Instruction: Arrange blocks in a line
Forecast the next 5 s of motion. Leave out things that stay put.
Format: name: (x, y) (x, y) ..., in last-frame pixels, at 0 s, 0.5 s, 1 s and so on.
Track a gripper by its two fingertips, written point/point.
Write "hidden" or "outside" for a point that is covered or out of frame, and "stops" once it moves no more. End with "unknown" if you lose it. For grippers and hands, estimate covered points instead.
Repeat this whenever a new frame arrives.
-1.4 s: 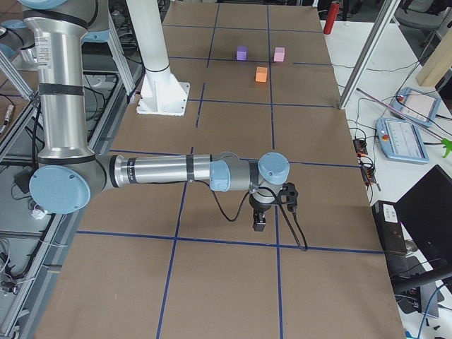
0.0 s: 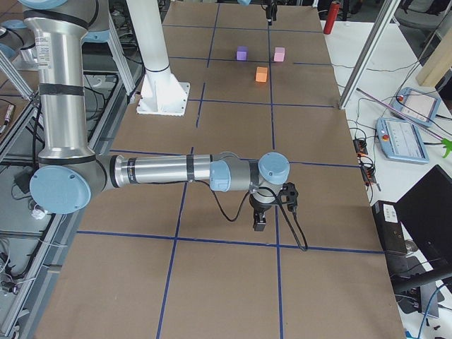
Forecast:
orange block: (261, 74) (261, 74) (262, 73) (262, 69) (263, 65) (262, 60) (261, 54) stops
right gripper: (270, 25)/(270, 21) (266, 53)/(266, 48) (264, 69)/(264, 64) (263, 68)/(263, 63) (263, 66)/(263, 62) (262, 62)/(262, 57) (262, 56)/(262, 52) (264, 43)/(264, 39) (268, 27)/(268, 24) (270, 17)/(270, 13) outside

